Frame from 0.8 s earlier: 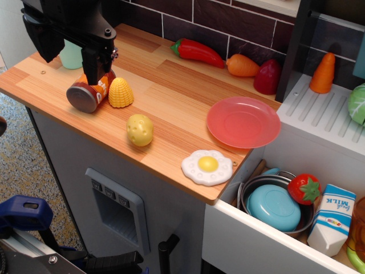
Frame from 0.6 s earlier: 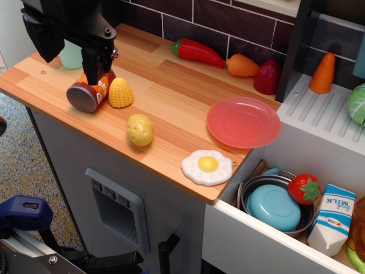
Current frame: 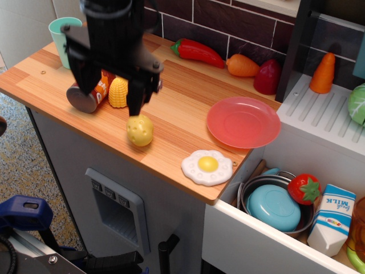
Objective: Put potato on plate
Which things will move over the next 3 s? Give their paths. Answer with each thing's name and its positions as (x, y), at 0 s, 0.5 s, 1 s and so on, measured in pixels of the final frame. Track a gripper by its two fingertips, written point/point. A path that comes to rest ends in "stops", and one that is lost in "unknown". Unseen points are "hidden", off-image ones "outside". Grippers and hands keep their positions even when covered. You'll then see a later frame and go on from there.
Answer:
yellow toy potato: (140, 130) (140, 130) (140, 130) (140, 130) (162, 125) (190, 119) (217, 112)
black robot gripper: (87, 94)/(133, 115) (102, 128)/(145, 147) (109, 127)/(150, 145) (117, 126)/(154, 143) (142, 121)/(177, 137) (171, 116)/(204, 131) (201, 111)/(230, 125)

